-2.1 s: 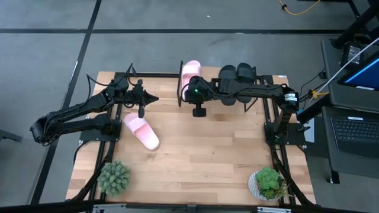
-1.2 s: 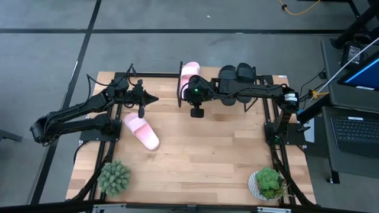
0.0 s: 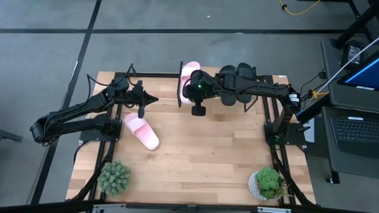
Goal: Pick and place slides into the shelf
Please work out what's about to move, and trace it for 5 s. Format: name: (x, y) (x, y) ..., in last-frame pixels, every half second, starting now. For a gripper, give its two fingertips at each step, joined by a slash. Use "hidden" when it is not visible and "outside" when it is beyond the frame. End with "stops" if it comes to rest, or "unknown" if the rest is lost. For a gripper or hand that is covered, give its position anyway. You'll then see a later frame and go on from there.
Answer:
robot's left gripper: (159, 100)/(159, 100) (153, 102)/(153, 102) (145, 109)/(145, 109) (144, 117)/(144, 117) (142, 130)/(142, 130) (141, 134)/(141, 134) (139, 132)/(141, 134) (133, 128)/(137, 132) stops
robot's right gripper: (186, 97)/(186, 96) (187, 98)/(187, 98) (190, 106)/(190, 106) (191, 107)/(191, 107) (191, 117)/(191, 117) (190, 135)/(190, 135) (191, 144)/(191, 144) stops

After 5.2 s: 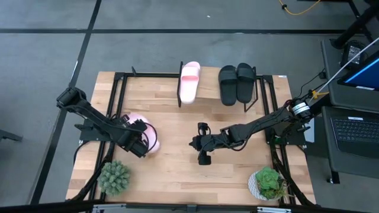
pink slide: (143, 133) (153, 127) (167, 120) (187, 110) (197, 100) (207, 89) (207, 85) stops
robot's left gripper: (138, 128)/(138, 128) (146, 122)/(146, 122) (160, 115)/(160, 115) (180, 102)/(180, 102) (195, 87)/(195, 87) (202, 80)/(202, 80) (201, 75)/(202, 75) (204, 75)/(204, 75) (204, 76)/(204, 76) (204, 77)/(204, 77) (203, 75)/(205, 79)
robot's right gripper: (190, 145)/(190, 145) (196, 145)/(196, 145) (208, 143)/(208, 143) (215, 142)/(215, 142) (215, 133)/(215, 133) stops

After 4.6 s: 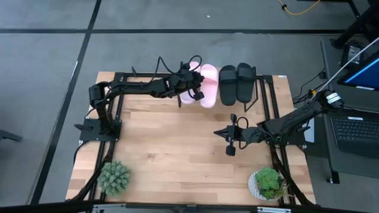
robot's left gripper: (204, 77)/(204, 78) (204, 74)/(206, 79) (203, 71)/(205, 76) (190, 88)/(190, 88) (173, 111)/(173, 111) (158, 114)/(158, 114) (146, 115)/(146, 115) (149, 119)/(149, 119) (150, 118)/(150, 118) (150, 106)/(150, 106) (149, 104)/(149, 104)
robot's right gripper: (214, 133)/(214, 133) (214, 133)/(214, 133) (214, 133)/(214, 133) (214, 132)/(214, 132) (214, 133)/(214, 133) (214, 133)/(214, 133) (214, 133)/(214, 133) (214, 133)/(214, 133) (212, 131)/(212, 130) (208, 119)/(208, 119) (219, 109)/(219, 109)

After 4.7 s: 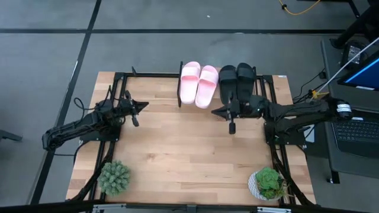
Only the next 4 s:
robot's right gripper: (211, 114)/(211, 113) (225, 110)/(225, 110) (231, 122)/(231, 121) (230, 124)/(230, 123) (235, 125)/(235, 125) (241, 133)/(241, 133) (243, 135)/(243, 135) stops

